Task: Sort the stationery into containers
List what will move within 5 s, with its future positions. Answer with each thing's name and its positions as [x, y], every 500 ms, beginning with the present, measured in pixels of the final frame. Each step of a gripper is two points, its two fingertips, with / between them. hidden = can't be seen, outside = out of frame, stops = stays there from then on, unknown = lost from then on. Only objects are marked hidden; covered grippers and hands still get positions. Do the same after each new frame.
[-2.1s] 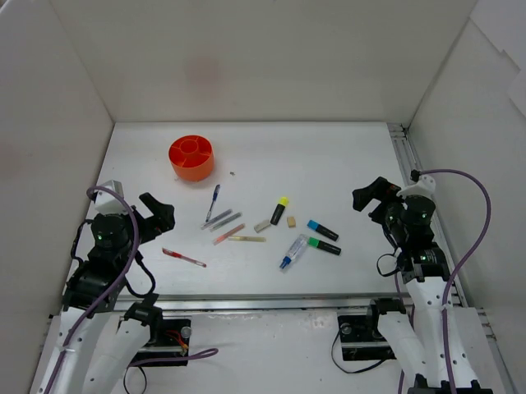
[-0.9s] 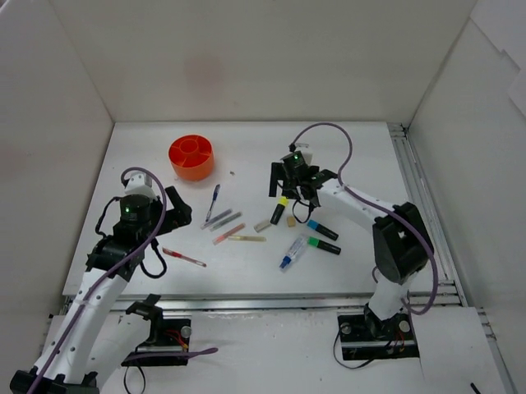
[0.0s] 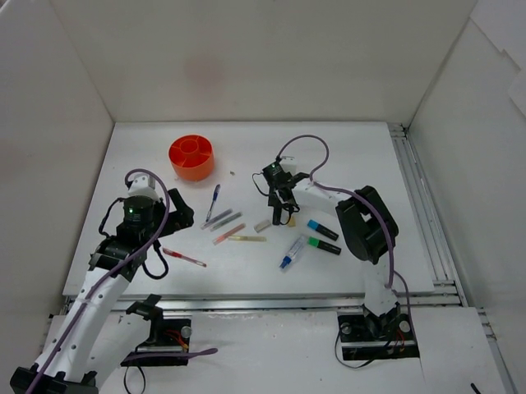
yellow-capped highlighter: [278, 210] [258, 214] [245, 225] [245, 224] [241, 222] [222, 204] [165, 160] [163, 142] [168, 146] hidden hidden
robot's left gripper: [163, 220]/[191, 211] [181, 217]/[207, 212] [213, 215]/[233, 215] [226, 216]/[241, 217] [237, 217]/[238, 217] [217, 196]/[219, 196] [162, 155]/[164, 154] [163, 135]/[165, 134] [167, 142]/[169, 141] [152, 142]/[177, 135] [171, 170]/[197, 165]
robot's right gripper: [276, 203]/[280, 204] [247, 207]/[250, 205] [236, 229]/[237, 223] [235, 225]/[236, 219] [233, 224]/[234, 218] [234, 217]/[251, 192] [280, 191]/[308, 178] [297, 193]/[326, 184] [311, 194]/[339, 188] [315, 214]/[341, 208] [315, 231]/[341, 226]

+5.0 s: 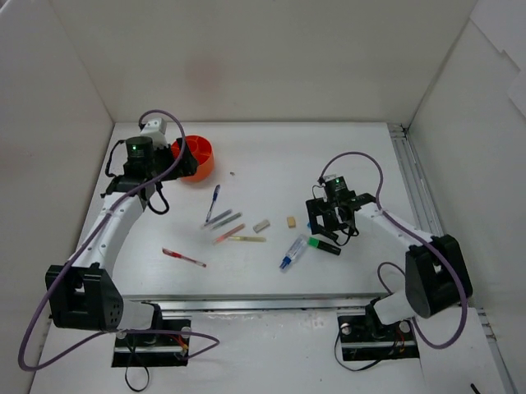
blue-capped highlighter: [323, 230] [325, 229] [328, 220] [295, 207] [281, 210] [276, 213] [269, 211] [219, 174] [176, 144] [165, 142] [170, 151]
robot's left gripper: [170, 167]/[196, 163] [168, 174]/[195, 170] [169, 177]/[196, 173] [218, 181]/[241, 184] [249, 197]/[268, 204] [263, 204]/[272, 207] [271, 206]/[273, 207] [223, 176]/[225, 176] [150, 123]/[153, 123] [162, 137]/[164, 136] [165, 144]/[176, 142]
robot's right gripper: [315, 230]/[341, 226] [320, 232]/[341, 228] [325, 221]/[330, 220] [288, 206]/[291, 201] [271, 218]/[273, 212] [270, 216]/[273, 210] [267, 215]/[271, 209] [269, 208]/[292, 188] [308, 206]/[337, 197] [318, 205]/[347, 200] [322, 212]/[350, 209]

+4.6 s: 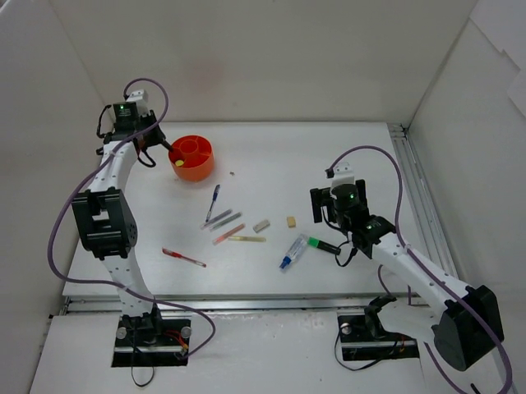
blue-capped highlighter: [163, 141] [172, 153] hidden [177, 158] [177, 158] [177, 158] hidden hidden hidden [177, 158] hidden
green-capped highlighter: [325, 246] [325, 246] [325, 246] [325, 246] [327, 242] [330, 238] [332, 236] [332, 236] [332, 236] [334, 233] [338, 229]
robot's left gripper: [162, 138]/[164, 137] [164, 145]/[176, 142] [153, 145]/[179, 139] [168, 179]/[194, 177] [163, 186]/[191, 184] [164, 184]/[192, 182] [185, 186]/[211, 189] [199, 190]/[224, 196] [199, 190]/[224, 198] [201, 187]/[226, 195] [201, 182]/[227, 190]
robot's right gripper: [319, 206]/[347, 201] [323, 215]/[352, 212] [321, 240]/[349, 240] [315, 245]/[342, 244] [315, 241]/[330, 239] [325, 252]/[330, 252] [318, 233]/[318, 233] [312, 232]/[340, 226] [319, 242]/[341, 226] [328, 238]/[349, 226] [335, 231]/[339, 229]

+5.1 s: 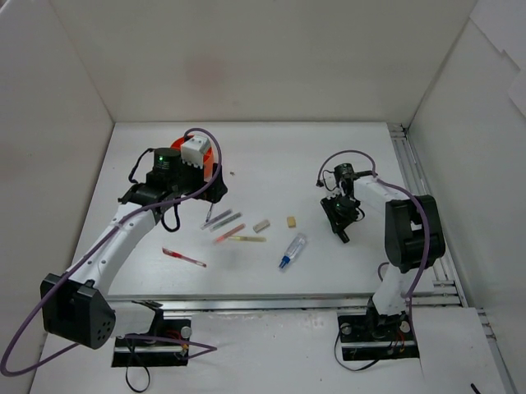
green-capped highlighter: [339, 228] [323, 211] [298, 217] [286, 212] [278, 203] [235, 175] [163, 131] [169, 135] [169, 137] [170, 143] [175, 151]
robot's left gripper: [201, 182]/[227, 190] [211, 179]/[234, 188] [255, 191]/[272, 203] [267, 200]/[288, 204] [281, 197]/[282, 198] [241, 168]/[243, 168] [160, 124]/[163, 124] [170, 131]/[172, 130] [170, 137]/[172, 136] [168, 135]/[170, 135] [169, 145]/[176, 144]
robot's right gripper: [335, 231]/[339, 229] [322, 218]/[326, 215] [290, 219]/[293, 214] [281, 218]/[285, 214] [276, 208]/[280, 204] [270, 205]/[295, 191] [302, 196]/[332, 188] [311, 194]/[341, 187] [310, 195]/[340, 188] [311, 196]/[341, 190] [313, 199]/[344, 192]

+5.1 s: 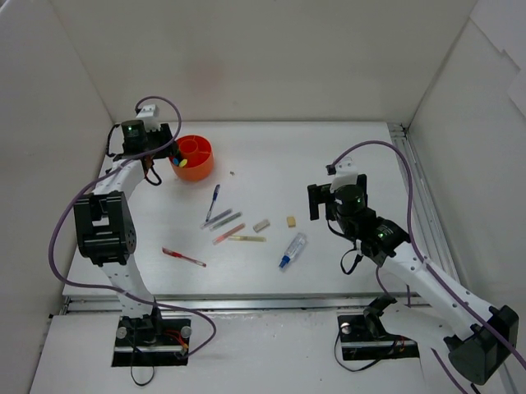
clear bottle with blue cap: [293, 251] [293, 251] [293, 251] [292, 250] [285, 245] [279, 239] [277, 238] [275, 241] [273, 244] [271, 237] [269, 225]
robot's left gripper: [167, 147]/[178, 146] [153, 151]/[178, 145] [173, 207]/[198, 202] [167, 217]/[192, 211] [166, 218]/[192, 212] [164, 218]/[190, 212] [165, 219]/[191, 212] [168, 220]/[193, 214] [168, 220]/[194, 215] [178, 218]/[203, 217] [215, 227]/[234, 241]
robot's right gripper: [313, 200]/[343, 194] [307, 208]/[336, 205] [290, 247]/[315, 234] [287, 261]/[311, 247] [285, 256]/[311, 246] [274, 246]/[297, 233] [276, 228]/[304, 232] [272, 219]/[294, 230] [275, 229]/[286, 234] [278, 230]/[285, 233] [276, 210]/[282, 213]

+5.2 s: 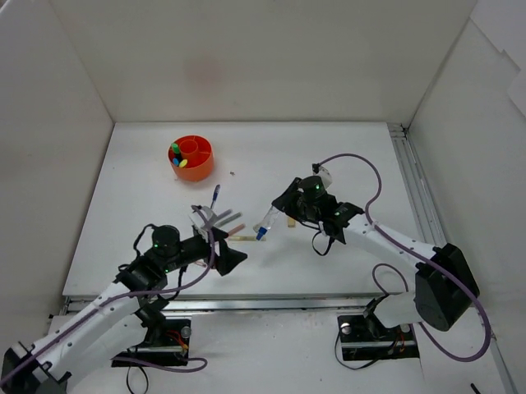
clear bottle with blue cap: [269, 221] [265, 220] [262, 218] [257, 223] [252, 228] [255, 232] [257, 235] [259, 231] [259, 225] [257, 222] [256, 220]
robot's left gripper: [229, 235]/[247, 253] [245, 217]/[266, 233] [258, 227]/[260, 228] [253, 222]/[257, 224] [247, 239]/[250, 241] [256, 246]/[259, 248] [256, 244]/[259, 246] [244, 232]/[263, 247] [241, 214]/[261, 228] [249, 212]/[261, 219] [237, 209]/[252, 216]
robot's right gripper: [274, 204]/[279, 208] [268, 202]/[273, 205] [268, 200]/[273, 204] [266, 206]/[290, 198] [273, 246]/[281, 215] [258, 254]/[258, 223] [258, 244]/[258, 236] [255, 236]/[256, 228] [249, 233]/[252, 226] [249, 228]/[253, 222] [244, 230]/[247, 224]

